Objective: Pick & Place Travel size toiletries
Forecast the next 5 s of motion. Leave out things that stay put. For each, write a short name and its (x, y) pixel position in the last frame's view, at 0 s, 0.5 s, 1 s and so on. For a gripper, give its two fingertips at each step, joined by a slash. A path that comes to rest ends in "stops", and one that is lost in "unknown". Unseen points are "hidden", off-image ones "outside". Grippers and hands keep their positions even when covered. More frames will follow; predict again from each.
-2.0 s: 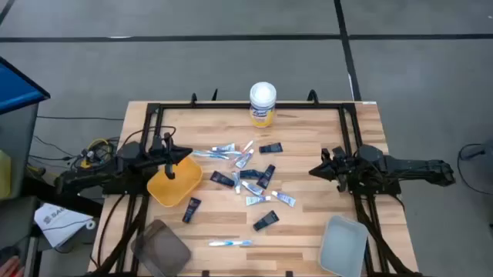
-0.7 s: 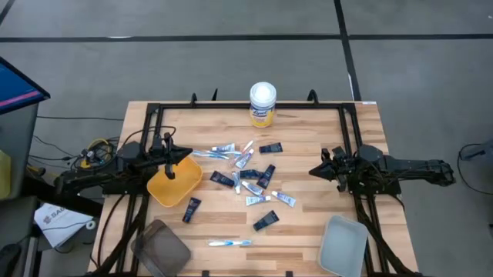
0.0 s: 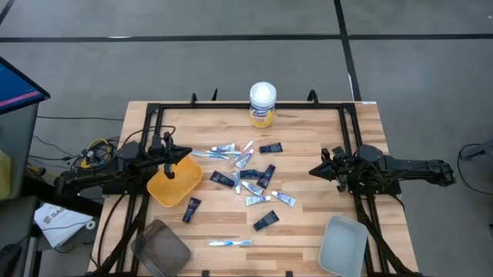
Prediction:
wrapped white and blue toothbrush: (222, 152) (222, 152) (222, 152) (222, 152) (222, 152) (222, 152) (222, 152) (223, 152) (225, 148) (228, 141) (213, 136)
robot's left gripper: (192, 149)/(192, 149) (186, 143)/(186, 143) (159, 114)/(159, 115) (225, 109)/(224, 112) (243, 138)/(245, 148) (244, 143)/(246, 153) (239, 150)/(240, 159) (236, 151)/(238, 159) (238, 153)/(238, 155) (243, 142)/(243, 142) (220, 127)/(220, 127)

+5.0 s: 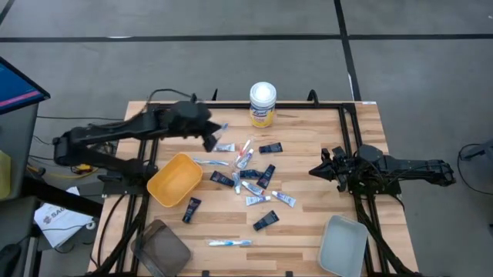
wrapped white and blue toothbrush: (213, 136) (185, 164) (187, 166) (191, 168) (194, 170) (197, 171) (195, 173) (190, 176) (179, 181) stops
robot's left gripper: (220, 127)/(220, 127) (188, 154)/(188, 154) (181, 168)/(181, 168) (191, 166)/(192, 166) (208, 153)/(214, 164) (204, 156)/(210, 166) (203, 165)/(204, 167) (200, 165)/(202, 167) (184, 168)/(187, 170) (183, 168)/(189, 174) (206, 158)/(211, 167)

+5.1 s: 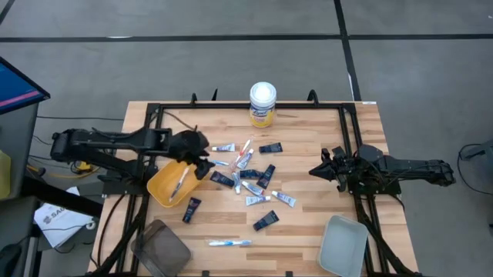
wrapped light blue toothbrush: (210, 162) (210, 162) (210, 162) (211, 156) (212, 150) (212, 144) (189, 159) (173, 179) (172, 182) (174, 182) (176, 182)
robot's left gripper: (210, 154)/(216, 163) (215, 151)/(220, 163) (215, 154)/(218, 165) (216, 157)/(217, 164) (225, 156)/(225, 157) (225, 138)/(225, 138) (191, 152)/(191, 152) (180, 170)/(180, 170) (177, 174)/(177, 174) (177, 169)/(180, 171) (203, 159)/(211, 165)

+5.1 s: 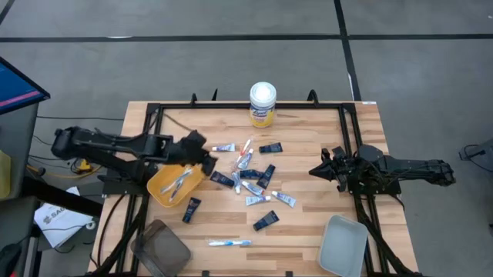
wrapped orange toothbrush: (242, 153) (242, 153) (242, 153) (242, 153) (241, 153) (241, 149) (225, 151) (191, 168) (181, 182) (181, 185) (182, 188)
robot's left gripper: (211, 151)/(218, 157) (233, 145)/(240, 151) (240, 138)/(247, 145) (242, 144)/(248, 151) (242, 150)/(246, 154) (246, 151)/(246, 151) (230, 142)/(231, 143) (195, 166)/(196, 167) (185, 180)/(185, 181) (183, 180)/(186, 184) (196, 190)/(199, 198)

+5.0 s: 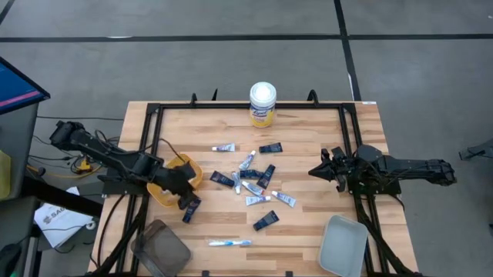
wrapped bright blue toothbrush: (230, 243) (230, 243) (230, 243) (230, 243) (230, 243) (230, 241) (217, 220) (196, 185) (176, 178) stops
robot's left gripper: (196, 190)/(199, 198) (210, 196)/(209, 204) (232, 219)/(231, 229) (235, 233)/(235, 242) (232, 241)/(232, 251) (229, 238)/(229, 244) (233, 227)/(234, 228) (198, 183)/(198, 184) (176, 178)/(177, 179) (171, 174)/(172, 175) (168, 170)/(176, 176)

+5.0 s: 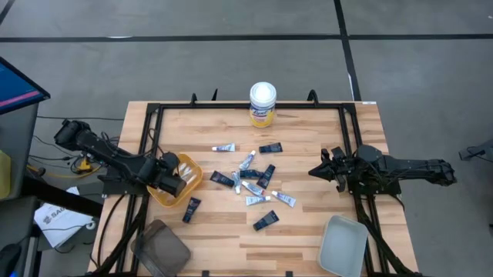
robot's left gripper: (168, 170)/(176, 176) (189, 169)/(191, 172) (216, 167)/(216, 167) (227, 169)/(228, 179) (228, 172)/(227, 187) (229, 177)/(228, 190) (231, 179)/(231, 185) (234, 175)/(234, 181) (210, 211)/(209, 218) (176, 256)/(174, 264) (175, 257)/(172, 265)

